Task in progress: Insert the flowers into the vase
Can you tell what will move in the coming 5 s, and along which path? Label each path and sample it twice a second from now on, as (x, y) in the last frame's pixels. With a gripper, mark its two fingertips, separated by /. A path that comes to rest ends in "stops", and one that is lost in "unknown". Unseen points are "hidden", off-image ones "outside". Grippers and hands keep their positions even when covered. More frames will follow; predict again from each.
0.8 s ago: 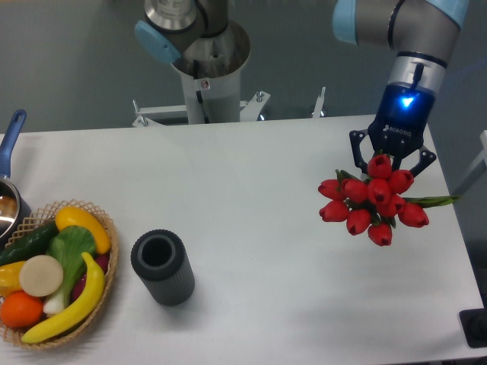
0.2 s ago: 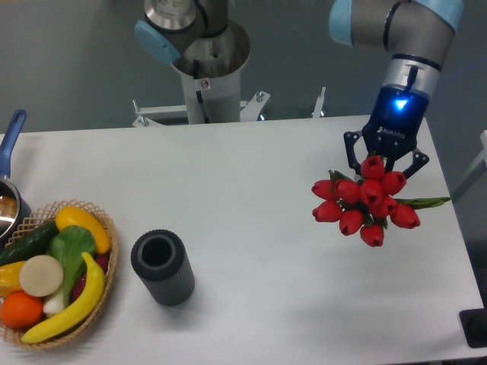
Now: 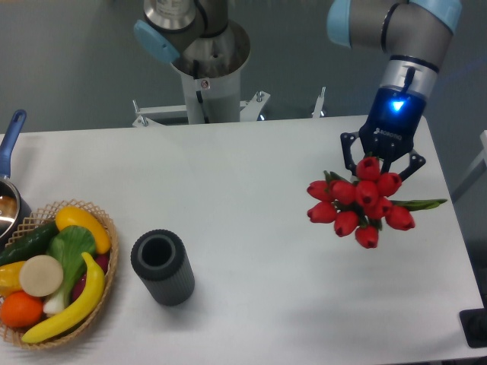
red tulip bouquet: (362, 203) (321, 182) (257, 167) (192, 152) (138, 145) (119, 163) (114, 183) (120, 204) (128, 225) (131, 229) (132, 231)
gripper: (372, 204)/(355, 198) (334, 201)/(316, 193) (299, 186)/(281, 176) (210, 174)/(196, 160) (154, 178)/(143, 162) (130, 194)/(120, 177) (128, 215)/(119, 198) (133, 228)/(124, 211) (143, 246)/(134, 229) (145, 250)/(137, 235) (144, 248)/(137, 233)

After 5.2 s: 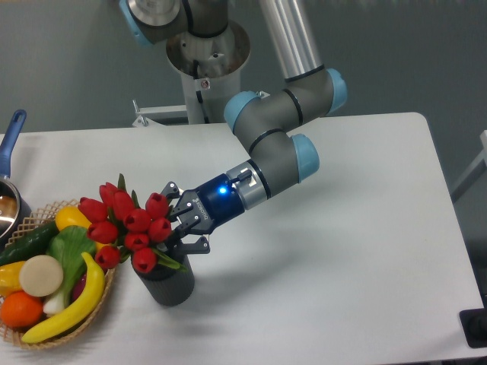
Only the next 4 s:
red tulip bouquet: (132, 231) (142, 235) (164, 237) (161, 242) (158, 245) (157, 246) (156, 245) (148, 230) (144, 221)
dark gray cylindrical vase: (163, 268) (163, 268) (163, 268) (163, 268) (163, 268) (163, 268) (162, 266) (154, 253) (150, 246)
gripper: (146, 251)/(138, 236) (156, 255)/(147, 238) (172, 262)/(157, 237) (181, 266)/(158, 227) (185, 264)/(159, 223) (189, 263)/(164, 224) (240, 253)/(207, 218) (347, 204)/(301, 184) (405, 148)/(355, 141)

